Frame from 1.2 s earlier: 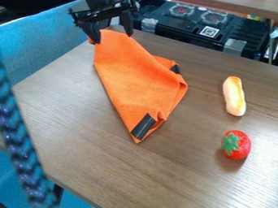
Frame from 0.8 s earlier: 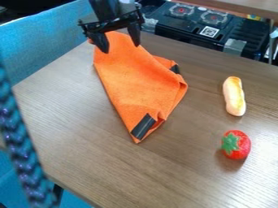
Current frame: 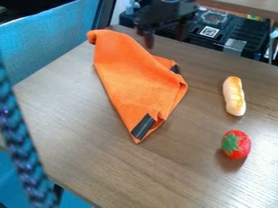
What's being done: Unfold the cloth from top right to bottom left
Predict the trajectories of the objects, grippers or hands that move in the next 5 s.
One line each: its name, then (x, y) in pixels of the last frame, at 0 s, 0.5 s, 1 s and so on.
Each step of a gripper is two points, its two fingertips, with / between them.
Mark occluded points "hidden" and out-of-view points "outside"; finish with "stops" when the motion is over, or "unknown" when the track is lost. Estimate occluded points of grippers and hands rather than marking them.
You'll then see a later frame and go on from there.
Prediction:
orange cloth: (137, 81) (137, 81) (137, 81) (135, 82) (133, 83) (125, 83) stops
black robot gripper: (149, 48)/(180, 41) (164, 54)/(191, 49) (166, 61)/(191, 58) (161, 69)/(184, 65) (153, 78)/(175, 73) (144, 77)/(167, 72) (142, 72)/(168, 65) (137, 68)/(165, 58) (132, 66)/(160, 56) (132, 68)/(154, 61) (133, 71)/(146, 67)

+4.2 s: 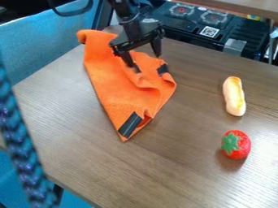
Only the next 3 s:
orange cloth: (124, 81) (124, 81) (124, 81) (124, 82) (125, 82) (125, 84) (115, 84)
black robot gripper: (131, 67)/(158, 57) (132, 69)/(151, 63) (133, 72)/(143, 69) (128, 68)/(133, 67) (117, 61)/(122, 60) (95, 64)/(100, 63) (65, 68)/(70, 67)

